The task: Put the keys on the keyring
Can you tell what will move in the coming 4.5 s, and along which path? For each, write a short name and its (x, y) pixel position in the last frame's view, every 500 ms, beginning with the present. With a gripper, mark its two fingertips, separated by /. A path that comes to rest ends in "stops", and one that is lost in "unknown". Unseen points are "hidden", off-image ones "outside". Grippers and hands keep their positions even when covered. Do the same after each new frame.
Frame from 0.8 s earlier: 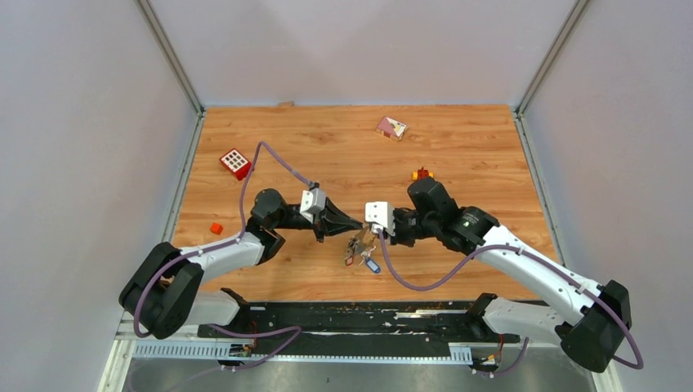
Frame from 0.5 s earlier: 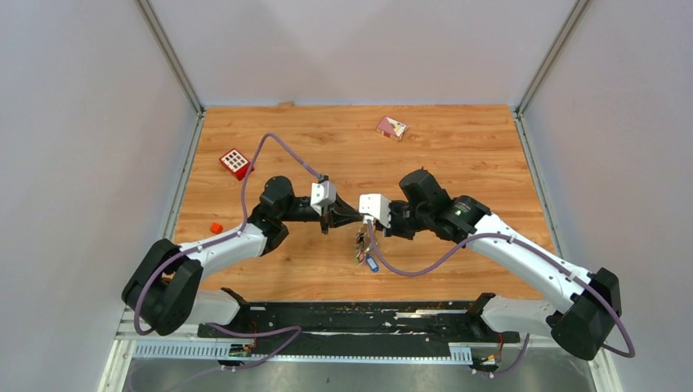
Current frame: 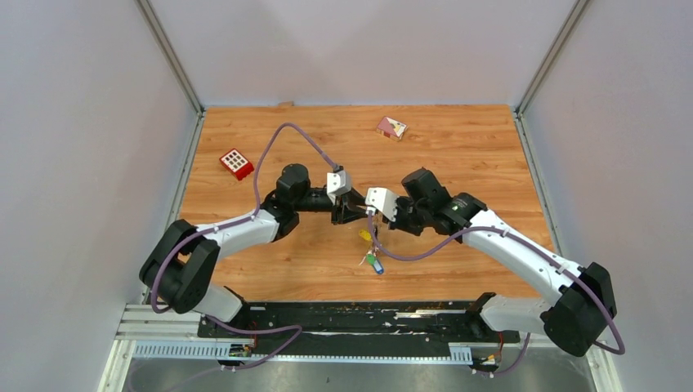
large metal keyring with tagged keys: (372, 239) (388, 239) (401, 246) (407, 247) stops
robot's left gripper: (371, 204)/(372, 214) (367, 201)/(369, 229) (363, 203)/(366, 231) (360, 202)/(362, 231) (354, 197)/(357, 228) (342, 190)/(349, 221) (302, 160)/(325, 182) (260, 151)/(291, 163) (245, 164)/(277, 175) (238, 170)/(272, 181)
robot's right gripper: (397, 224)/(398, 222) (430, 232)/(430, 230) (455, 246)/(456, 244) (465, 250)/(465, 249) (467, 242)/(469, 234) (468, 237)/(476, 216) (471, 201)/(493, 176) (451, 175)/(482, 158) (449, 180)/(484, 165) (455, 174)/(492, 160)

